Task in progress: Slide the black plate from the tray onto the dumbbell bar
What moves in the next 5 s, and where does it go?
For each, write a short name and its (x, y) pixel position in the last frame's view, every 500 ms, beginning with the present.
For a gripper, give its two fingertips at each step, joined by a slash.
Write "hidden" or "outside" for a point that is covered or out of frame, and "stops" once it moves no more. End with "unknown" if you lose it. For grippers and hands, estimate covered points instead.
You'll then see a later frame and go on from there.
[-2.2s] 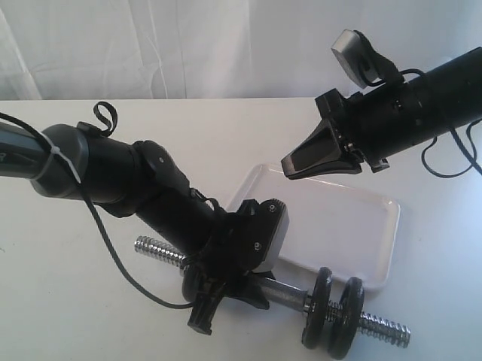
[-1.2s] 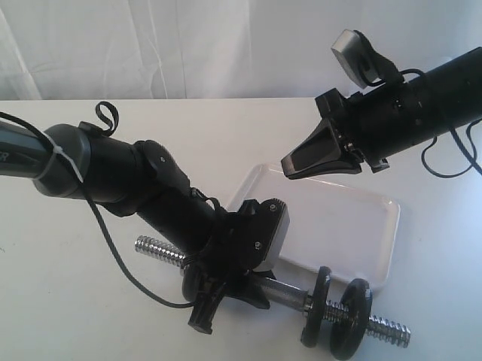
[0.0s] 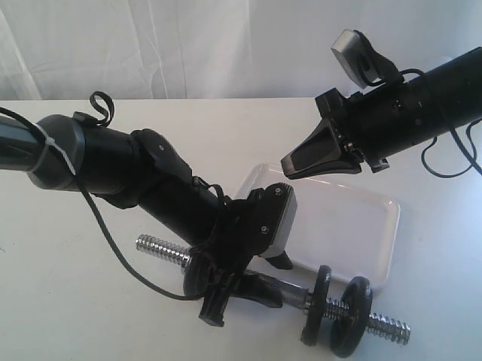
black weight plate: (351, 317) (355, 299) (359, 282) stops
chrome dumbbell bar with plates: (270, 287) (278, 270) (285, 253) stops
white plastic tray: (316, 224) (317, 220) (319, 215) stops
robot's left gripper: (282, 268)/(273, 311) (283, 265)/(274, 308) (274, 249)/(265, 293) (266, 252)/(266, 256) (149, 195)/(150, 198) outside outside outside outside outside outside
robot's right gripper: (281, 171)/(281, 171) (281, 171)/(281, 171) (281, 169)/(281, 169) (281, 169)/(281, 169) (281, 169)/(281, 169) (309, 151)/(309, 151) (429, 127)/(429, 127) (469, 99)/(469, 99) stops

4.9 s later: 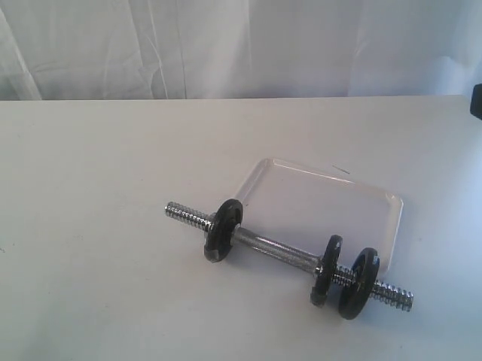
robot's right gripper: (469, 102)/(469, 102) (469, 102)/(469, 102) (468, 102)/(469, 102) (458, 105)/(458, 105) outside outside (452, 327)/(452, 327) outside outside outside outside

